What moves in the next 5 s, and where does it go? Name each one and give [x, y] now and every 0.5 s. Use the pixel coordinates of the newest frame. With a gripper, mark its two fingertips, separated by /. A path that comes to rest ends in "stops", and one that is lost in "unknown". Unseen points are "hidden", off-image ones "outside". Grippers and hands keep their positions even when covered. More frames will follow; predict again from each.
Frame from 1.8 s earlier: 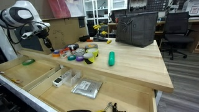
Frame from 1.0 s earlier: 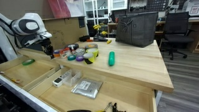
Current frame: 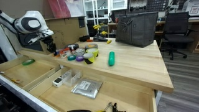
gripper: [56, 55]/[57, 55] [56, 55]/[58, 53] [55, 54]/[57, 50] [50, 57]/[51, 54] [48, 60]/[49, 58] [49, 58]/[49, 58] [52, 58]/[52, 58] [55, 56]/[55, 56] [56, 56]/[56, 55] stops

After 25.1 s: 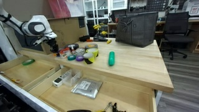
gripper: [59, 55]/[59, 55] [58, 55]/[58, 55] [56, 56]/[56, 55] [53, 59]/[55, 56] [51, 60]/[54, 56] [48, 60]/[50, 56] [36, 66]/[35, 63] [36, 72]/[34, 71] [41, 69]/[38, 70] [44, 67]/[39, 68] [44, 73]/[38, 73]

